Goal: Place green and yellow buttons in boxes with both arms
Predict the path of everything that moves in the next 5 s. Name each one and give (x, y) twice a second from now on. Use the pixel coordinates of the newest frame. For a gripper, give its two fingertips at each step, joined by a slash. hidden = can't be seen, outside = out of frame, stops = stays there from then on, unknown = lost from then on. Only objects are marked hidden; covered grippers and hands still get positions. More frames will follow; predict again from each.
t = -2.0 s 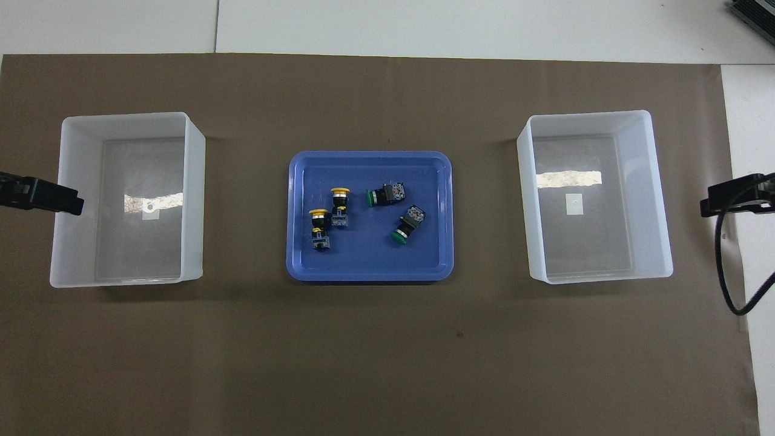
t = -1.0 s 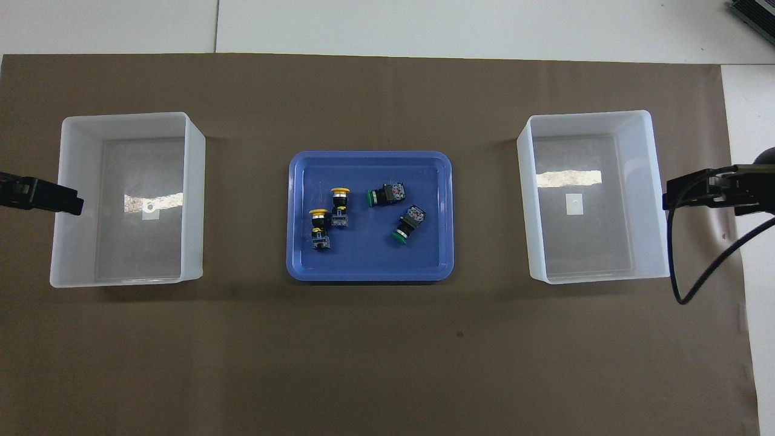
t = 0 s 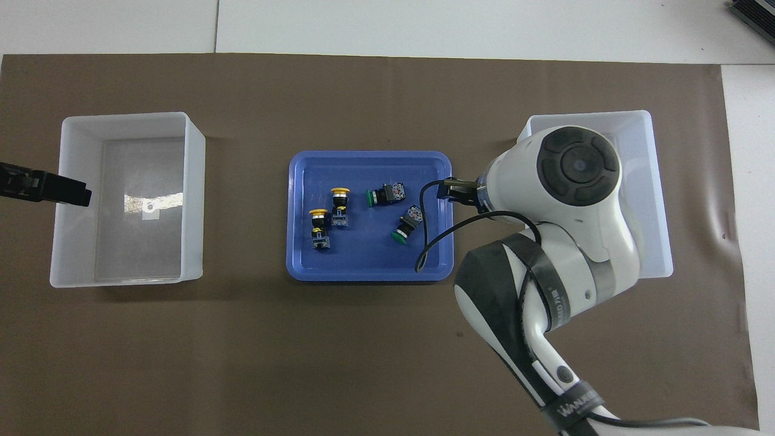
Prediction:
yellow push button: (320, 229) (320, 229) (320, 229) (320, 229) (320, 229) (320, 229) (320, 229) hidden (291, 208) (202, 157) (139, 147)
green push button: (408, 224) (408, 224) (408, 224) (408, 224) (408, 223) (431, 210) (518, 184) (607, 172) (607, 179) (590, 182) (584, 182)
robot's left gripper: (83, 197)/(15, 188) (154, 186)/(91, 171) (235, 193)/(180, 184) (288, 206)/(240, 203) (307, 211)/(261, 210) (312, 210)/(268, 210) (335, 227)/(293, 227) (344, 236)/(308, 235) (323, 221)/(309, 221) (218, 161)/(201, 163) (143, 152)/(126, 153)
robot's right gripper: (506, 205)/(456, 196) (451, 211)/(407, 199) (441, 220)/(399, 209) (437, 228)/(397, 219) (426, 227)/(405, 223) (434, 214)/(414, 209) (536, 176)/(513, 171) (630, 168)/(608, 168) (608, 176)/(588, 177) (602, 178)/(582, 179) (611, 158)/(565, 156)

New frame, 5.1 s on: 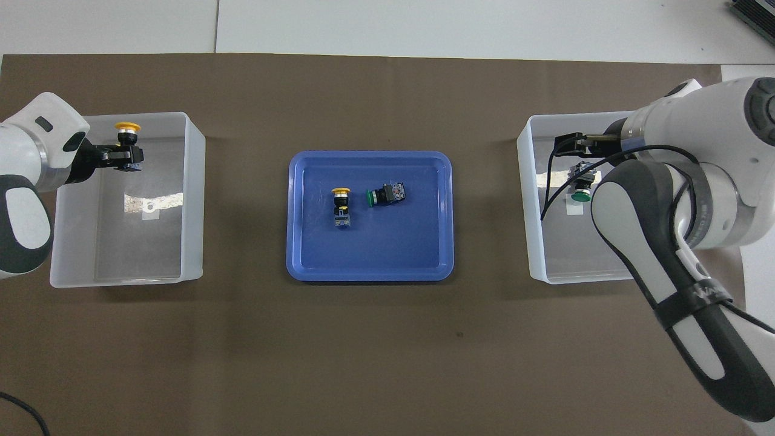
yellow push button: (128, 147) (144, 157) (155, 164) (161, 167) (162, 167) (162, 167) hidden (162, 167) stops
yellow push button: (340, 207) (340, 207) (340, 207) (340, 207) (340, 207) (340, 207) (340, 207) (340, 207) (340, 207) (334, 201) (276, 173)
green push button: (386, 194) (386, 194) (386, 194) (386, 194) (386, 196) (430, 176) (515, 161) (573, 169) (572, 196) (570, 216) (570, 218)
robot's left gripper: (138, 153)/(122, 154) (152, 163)/(137, 162) (165, 170)/(151, 170) (168, 160)/(138, 159) (166, 128)/(121, 129) (266, 137)/(222, 142) (351, 185)/(309, 189) (356, 207)/(316, 211) (365, 209)/(328, 213) (353, 211)/(338, 213) (287, 173)/(271, 176)
robot's right gripper: (604, 154)/(557, 150) (507, 168)/(462, 152) (424, 192)/(385, 171) (408, 201)/(373, 180) (400, 200)/(379, 188) (430, 179)/(411, 168) (530, 160)/(508, 153) (597, 173)/(574, 170) (588, 204)/(567, 201) (591, 211)/(559, 206) (619, 185)/(572, 178)

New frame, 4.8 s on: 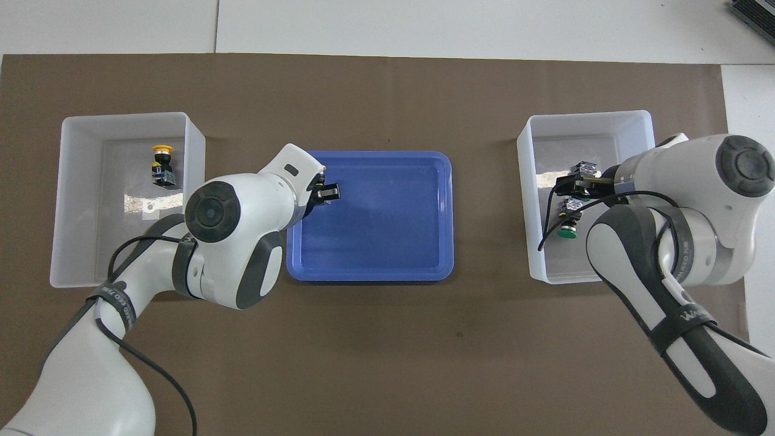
yellow push button: (317, 187) (212, 153) (139, 146) (120, 151) (130, 157) (140, 165) stops
robot's left gripper: (328, 190)/(313, 193) (225, 160)/(209, 163) (145, 153)/(128, 155) (126, 159)/(109, 160) (139, 162)/(124, 163) (148, 165)/(120, 168) (140, 156)/(95, 155) (132, 166)/(81, 159) (173, 171)/(112, 161) (130, 158)/(61, 150) (80, 183)/(9, 174)
robot's right gripper: (605, 196)/(561, 190) (659, 173)/(604, 168) (726, 197)/(662, 198) (733, 200)/(668, 203) stops

